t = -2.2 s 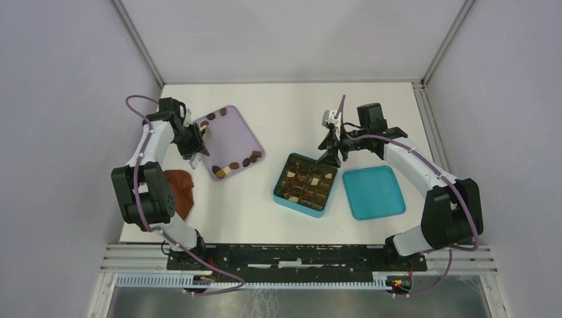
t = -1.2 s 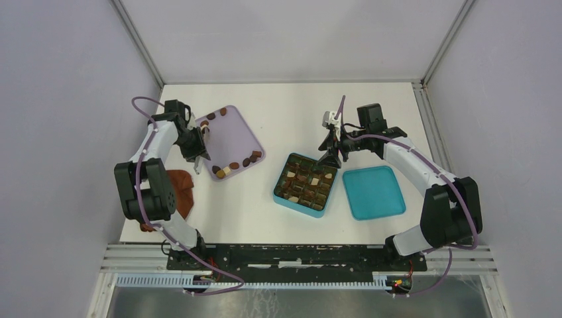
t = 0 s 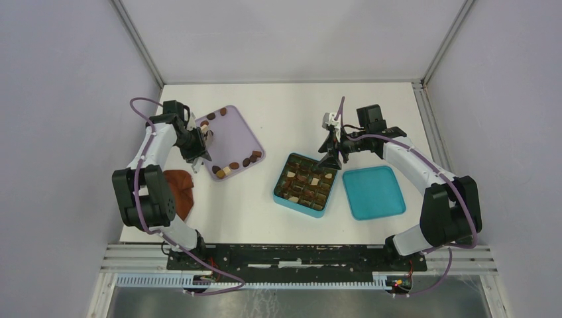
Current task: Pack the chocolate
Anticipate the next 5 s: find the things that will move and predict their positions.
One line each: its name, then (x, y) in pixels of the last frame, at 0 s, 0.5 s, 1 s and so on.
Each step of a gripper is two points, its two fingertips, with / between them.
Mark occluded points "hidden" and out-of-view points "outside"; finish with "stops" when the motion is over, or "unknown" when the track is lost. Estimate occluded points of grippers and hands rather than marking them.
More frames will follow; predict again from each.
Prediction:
metal tongs: (202, 151) (202, 151) (204, 153) (206, 154) (213, 153) (224, 154) (227, 155) (227, 154) (227, 152) (225, 151) (229, 161)
dark chocolate piece: (209, 134) (209, 134) (211, 134) (213, 134) (222, 133) (235, 134) (238, 137) (238, 136) (237, 134) (236, 129) (245, 133)
white chocolate piece: (204, 130) (204, 130) (207, 137) (211, 141) (215, 142) hidden hidden hidden hidden hidden hidden
robot's left gripper: (204, 162)/(210, 160) (204, 162)/(210, 160) (205, 163)/(211, 160) (206, 166)/(212, 163) (209, 163)/(215, 161) (226, 167)/(232, 166) (225, 168)/(233, 167) (225, 163)/(234, 162) (228, 161)/(232, 161) (227, 161)/(231, 160) (234, 171)/(238, 171)

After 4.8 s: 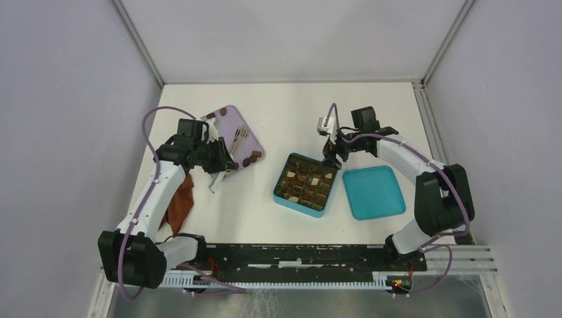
metal tongs: (228, 159) (231, 166) (238, 175) (247, 173) (262, 180) (277, 192) (287, 196) (291, 198) (293, 198) (292, 197) (270, 182)
teal chocolate box: (306, 184) (306, 184) (308, 184) (303, 162) (301, 168) (302, 178) (301, 183) stops
dark chocolate piece: (243, 132) (248, 135) (258, 143) (272, 137) (294, 146) (307, 165) (315, 174) (319, 176) stops
robot's left gripper: (232, 169)/(236, 168) (236, 176)/(239, 175) (243, 185)/(246, 184) (251, 184)/(254, 185) (265, 191)/(268, 192) (277, 204)/(281, 205) (288, 207)/(292, 209) (290, 208)/(294, 210) (290, 210)/(295, 212) (288, 206)/(295, 209) (273, 186)/(279, 187)
robot's right gripper: (320, 165)/(324, 149) (317, 168)/(320, 155) (318, 161)/(318, 161) (313, 136)/(313, 136) (311, 142)/(311, 142) (314, 156)/(314, 156) (312, 162)/(313, 160) (311, 163)/(313, 159) (312, 163)/(314, 157) (313, 162)/(315, 155) (321, 153)/(324, 144)

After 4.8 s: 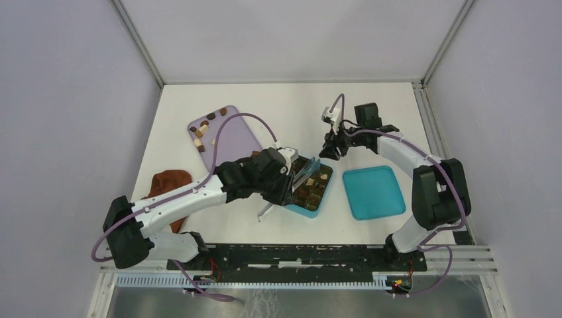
metal tongs: (289, 189) (233, 169) (214, 151) (207, 145) (208, 145) (213, 150) (217, 155) (223, 161) (231, 170) (245, 178) (266, 184)
teal chocolate box: (300, 184) (300, 184) (300, 184) (300, 184) (300, 184) (300, 184) (300, 184) (300, 184) (301, 182) (303, 174) (303, 170)
dark chocolate piece: (320, 177) (320, 177) (320, 177) (320, 177) (320, 177) (320, 177) (320, 177) (320, 177) (321, 175) (323, 166) (323, 161)
white chocolate piece: (215, 142) hidden hidden hidden hidden hidden hidden (236, 135) (248, 141) (268, 147) (295, 155)
robot's left gripper: (286, 198)/(292, 200) (232, 177)/(239, 176) (212, 163)/(220, 161) (206, 158)/(214, 156) (207, 161)/(216, 160) (210, 162)/(214, 161) (215, 158)/(218, 157) (226, 171)/(230, 170) (236, 182)/(239, 181) (250, 190)/(252, 190) (272, 196)/(274, 197)
robot's right gripper: (319, 155)/(322, 147) (320, 152)/(323, 143) (320, 154)/(322, 145) (319, 155)/(322, 146) (319, 156)/(321, 147) (319, 156)/(321, 147) (318, 159)/(321, 147) (314, 167)/(317, 154) (314, 163)/(314, 162) (315, 149)/(315, 149) (313, 141)/(313, 141)

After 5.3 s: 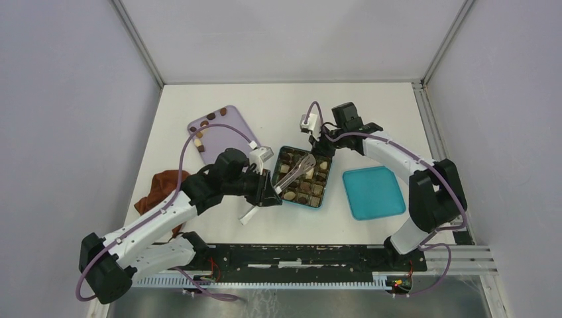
metal tongs: (278, 189) (285, 196) (291, 203) (290, 200) (263, 180) (239, 174) (227, 179) stops
dark chocolate piece: (321, 168) (321, 173) (321, 178) stops
white chocolate piece: (308, 162) (310, 172) (311, 182) stops
robot's left gripper: (279, 200)/(282, 202) (285, 211)/(288, 212) (290, 215)/(293, 216) (289, 210)/(295, 213) (270, 196)/(276, 198) (227, 184)/(235, 183) (222, 190)/(231, 190) stops
robot's right gripper: (311, 152)/(311, 152) (312, 159)/(312, 159) (312, 162)/(313, 161) (311, 165)/(313, 159) (318, 155)/(322, 144) stops

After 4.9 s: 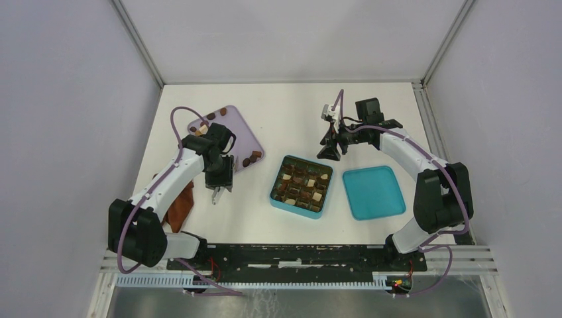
metal tongs: (226, 179) (228, 180) (228, 179) (224, 175) (225, 176) (247, 181) (274, 188) (287, 201) (287, 203) (284, 192) (284, 196)
teal chocolate box: (301, 186) (301, 186) (301, 186) (301, 186) (301, 186) (305, 175) (309, 160) (312, 163) (313, 163) (318, 155) (316, 158)
dark chocolate piece: (321, 179) (321, 179) (321, 179) (321, 179) (321, 179) (325, 168) (330, 154) (331, 156) (332, 156) stops
white chocolate piece: (311, 183) (311, 183) (311, 183) (311, 183) (311, 183) (314, 172) (318, 158) (319, 160) (319, 160) (328, 152) (326, 156)
round brown chocolate piece: (234, 165) (235, 164) (235, 162) (232, 153) (236, 150) (266, 152) (303, 156) (321, 174) (320, 180) (317, 163) (317, 170)
robot's left gripper: (221, 190)/(230, 190) (225, 191)/(232, 190) (226, 190)/(232, 190) (223, 184)/(229, 184) (224, 186)/(230, 186) (244, 191)/(249, 190) (275, 199)/(279, 200) (287, 211)/(291, 213) (285, 215)/(290, 218) (281, 203)/(286, 206) (282, 207)/(286, 210)
robot's right gripper: (317, 156)/(320, 144) (317, 156)/(320, 144) (318, 156)/(320, 144) (312, 164)/(315, 150) (312, 166)/(315, 153) (314, 164)/(314, 164) (322, 137)/(322, 137) (322, 139)/(322, 139) (323, 140)/(323, 140) (334, 131)/(334, 131) (330, 133)/(330, 133)

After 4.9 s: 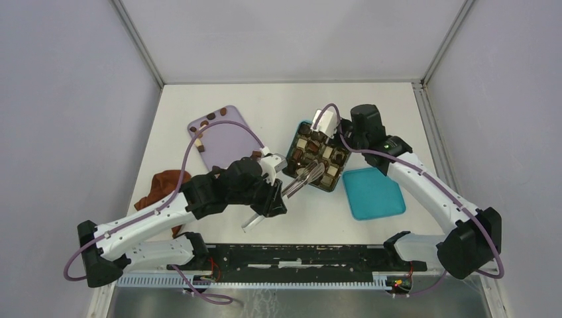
metal tongs: (284, 196) (283, 200) (283, 209) (284, 217) (286, 220) (286, 221) (286, 221) (282, 201) (274, 167) (271, 139) (281, 135)
teal chocolate box: (317, 156) (307, 177) (306, 186) stops
dark chocolate piece: (337, 152) (325, 170) (324, 179) stops
white chocolate piece: (328, 153) (314, 174) (313, 183) stops
round brown chocolate piece: (317, 170) (315, 176) (315, 189) (317, 200) (318, 204) (318, 207) stops
robot's left gripper: (281, 206)/(286, 210) (280, 211)/(285, 214) (279, 220)/(283, 223) (280, 227)/(285, 230) (281, 230)/(286, 233) (281, 231)/(286, 235) (280, 230)/(286, 235) (282, 218)/(287, 222) (264, 164)/(271, 166) (269, 144)/(275, 146) (278, 142)/(287, 143)
robot's right gripper: (332, 132)/(332, 132) (316, 155)/(316, 155) (315, 165)/(315, 165) (312, 167)/(313, 165) (311, 170)/(313, 161) (311, 171)/(314, 159) (311, 171)/(314, 159) (315, 166)/(318, 152) (332, 147)/(338, 133) (334, 146)/(339, 131) (338, 146)/(344, 132)

